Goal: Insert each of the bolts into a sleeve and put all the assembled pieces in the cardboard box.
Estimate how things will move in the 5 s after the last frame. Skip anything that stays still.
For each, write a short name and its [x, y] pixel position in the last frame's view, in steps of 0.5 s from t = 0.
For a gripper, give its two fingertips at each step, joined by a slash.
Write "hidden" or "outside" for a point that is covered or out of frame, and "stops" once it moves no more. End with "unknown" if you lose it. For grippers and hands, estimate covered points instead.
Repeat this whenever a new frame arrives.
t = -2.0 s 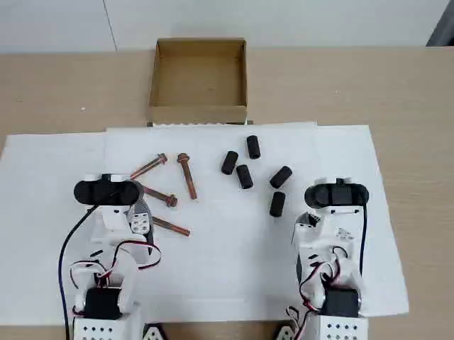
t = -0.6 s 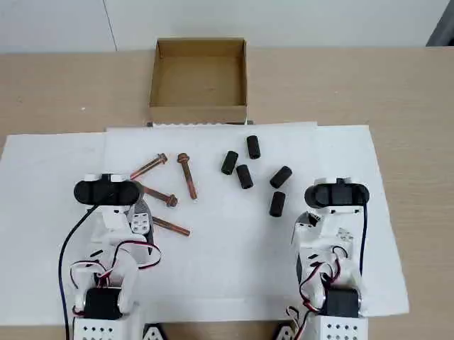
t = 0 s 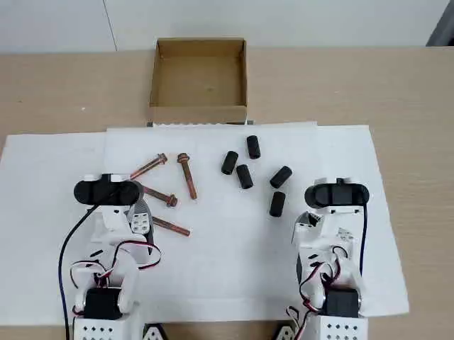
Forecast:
left gripper: [131, 181]/[137, 181] [131, 181]/[137, 181] [131, 181]/[137, 181] [131, 181]/[137, 181] [131, 181]/[137, 181] [132, 181]/[139, 182] [131, 182]/[137, 183] [117, 184]/[124, 185] [106, 185]/[114, 186] [102, 181]/[110, 182] [99, 177]/[106, 179]
right gripper: [310, 212]/[317, 210] [310, 212]/[317, 210] [310, 212]/[317, 210] [310, 212]/[317, 210] [310, 212]/[317, 210] [310, 212]/[317, 210] [310, 212]/[317, 210] [310, 212]/[317, 210] [310, 209]/[317, 208] [309, 196]/[316, 196] [308, 183]/[316, 184]

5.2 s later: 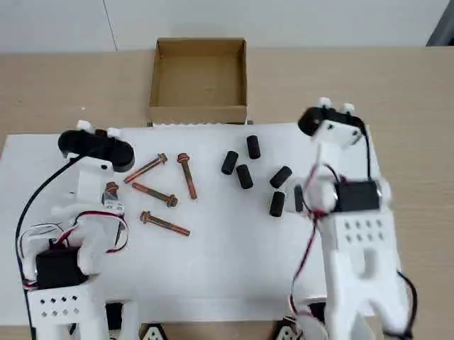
black cylindrical sleeve: [277, 204] [277, 204] [277, 204] [277, 204] [278, 204] [281, 202] [286, 200] [290, 201] [294, 204] [302, 204] [305, 204]
left gripper: [97, 175]/[105, 177] [98, 186]/[108, 188] [97, 188]/[107, 190] [96, 188]/[107, 191] [96, 188]/[107, 191] [96, 182]/[108, 184] [96, 166]/[110, 168] [102, 154]/[117, 158] [122, 151]/[137, 159] [140, 153]/[154, 163] [145, 156]/[157, 166]
right gripper: [308, 178]/[316, 179] [268, 184]/[277, 185] [269, 195]/[282, 195] [267, 202]/[286, 201] [267, 202]/[287, 202] [272, 200]/[289, 202] [278, 196]/[295, 199] [282, 196]/[298, 199] [287, 199]/[303, 201] [294, 200]/[311, 202] [298, 199]/[314, 202]

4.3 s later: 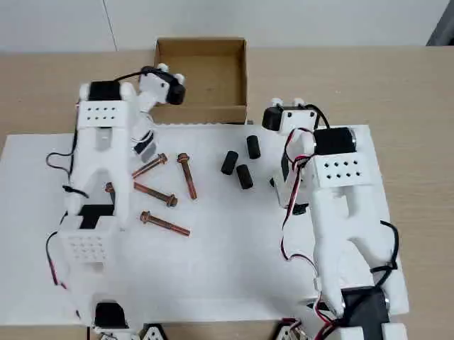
copper flange bolt: [146, 168] [146, 169] [145, 170] [145, 170] hidden hidden hidden [113, 166] [135, 178] [174, 187] [185, 191]
black cylindrical sleeve: [301, 204] [304, 204] [307, 203] [309, 203] hidden hidden hidden [276, 196] hidden hidden hidden
left gripper: [138, 152]/[153, 162] [143, 155]/[156, 165] [148, 157]/[158, 167] [146, 154]/[156, 163] [135, 142]/[146, 151] [125, 134]/[137, 141] [117, 142]/[131, 146] [109, 150]/[125, 151] [124, 169]/[140, 164] [158, 179]/[175, 173] [171, 183]/[188, 179]
right gripper: [293, 200]/[309, 202] [296, 199]/[313, 202] [300, 199]/[316, 201] [304, 199]/[321, 201] [311, 200]/[329, 202] [312, 201]/[330, 202] [289, 198]/[308, 197] [267, 196]/[285, 192] [228, 209]/[246, 201] [207, 224]/[223, 213] [206, 226]/[221, 214]

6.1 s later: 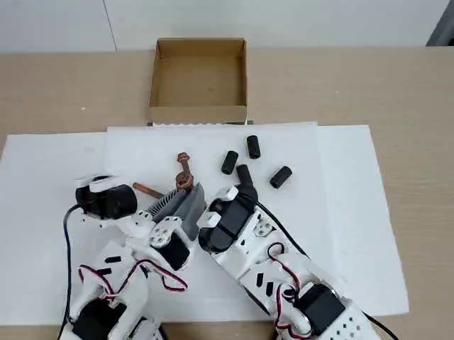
copper flange bolt: [194, 194] [204, 211] [209, 219] [211, 220] hidden hidden hidden [228, 93] [223, 72] [219, 70] hidden
black cylindrical sleeve: hidden hidden hidden hidden hidden [267, 208] [247, 151] [227, 92] [222, 71] [219, 69] hidden
left gripper: [182, 188]/[199, 183] [192, 203]/[207, 205] [195, 203]/[214, 214] [177, 190]/[197, 197] [156, 186]/[171, 190] [135, 185]/[144, 186] stops
right gripper: [206, 226]/[221, 214] [204, 227]/[219, 214] [204, 227]/[219, 215] [204, 227]/[219, 215] [226, 220]/[242, 210] [252, 211]/[270, 204] [239, 154]/[256, 149] [220, 96]/[236, 92] [216, 75]/[231, 71] [212, 74]/[228, 69] [212, 74]/[231, 69]

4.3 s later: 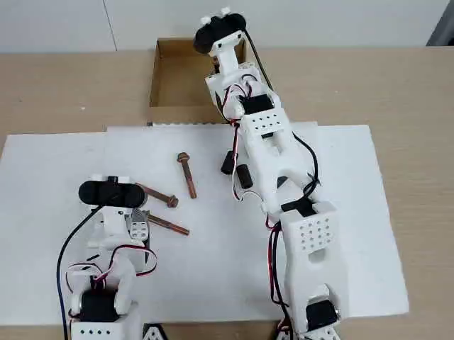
copper flange bolt: [219, 70] hidden hidden [236, 86] stops
black cylindrical sleeve: [219, 69] hidden hidden [237, 81] stops
black cylindrical sleeve: [281, 177] [281, 177] [281, 177] [281, 177] [281, 177] [281, 177] [281, 177] [280, 177] [280, 176] [280, 170] [277, 153]
right gripper: [212, 74]/[226, 69] [212, 74]/[230, 69] [217, 73]/[237, 68] [231, 89]/[250, 87] [246, 119]/[266, 121] [262, 148]/[281, 154] [267, 167]/[287, 174] [268, 172]/[287, 179] [269, 172]/[287, 180] [271, 166]/[286, 173] [273, 151]/[289, 158]

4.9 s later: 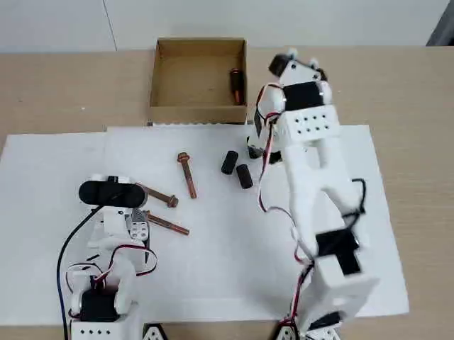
copper flange bolt: hidden hidden [117, 205] hidden [117, 205] [117, 205] [117, 205] [114, 205] [112, 205] [112, 206] [103, 196]
black cylindrical sleeve: [277, 153] hidden [294, 200] [291, 210] [289, 205] [287, 200] [284, 196] stops
left gripper: [133, 187]/[140, 188] [133, 187]/[140, 188] [126, 183]/[133, 183] [109, 185]/[117, 185] [113, 186]/[121, 186] [111, 190]/[119, 190] [109, 193]/[121, 194] [104, 195]/[119, 196] [101, 197]/[116, 198] [103, 199]/[117, 199] [98, 187]/[109, 187]
right gripper: [270, 148]/[285, 155] [289, 161]/[305, 167] [285, 199]/[303, 203] [282, 208]/[300, 212] [281, 205]/[299, 208] [278, 200]/[296, 204] [275, 197]/[294, 200] stops

